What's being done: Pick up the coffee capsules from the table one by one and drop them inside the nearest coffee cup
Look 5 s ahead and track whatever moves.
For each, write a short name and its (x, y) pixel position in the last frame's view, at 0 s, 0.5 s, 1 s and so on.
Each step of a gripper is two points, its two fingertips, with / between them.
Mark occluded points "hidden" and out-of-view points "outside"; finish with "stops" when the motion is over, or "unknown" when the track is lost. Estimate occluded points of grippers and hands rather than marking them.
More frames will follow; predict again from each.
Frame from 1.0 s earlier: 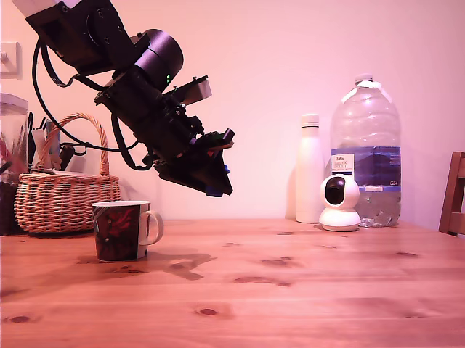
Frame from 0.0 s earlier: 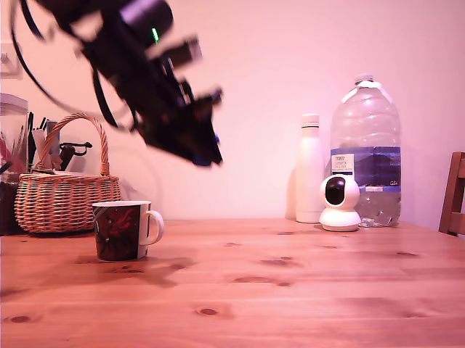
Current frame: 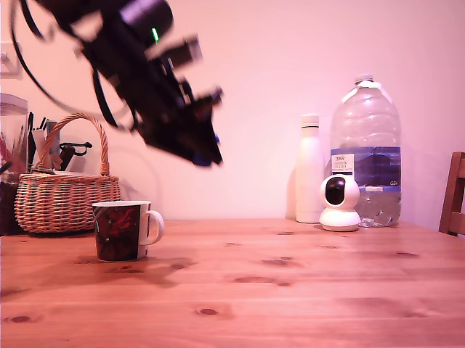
blue coffee capsule: (206, 151) (167, 149) (128, 147) (96, 147) (91, 151) (98, 152) (114, 152) (120, 167) (117, 184) (116, 190) hidden
gripper: (209, 164)/(221, 162) (167, 148)/(178, 146) (116, 160)/(128, 159) (94, 160)/(107, 160) (91, 160)/(104, 160) (105, 151)/(117, 151) (118, 163)/(130, 163) (116, 192)/(128, 192) (114, 194)/(126, 194) (111, 189)/(136, 190) (124, 181)/(146, 180)

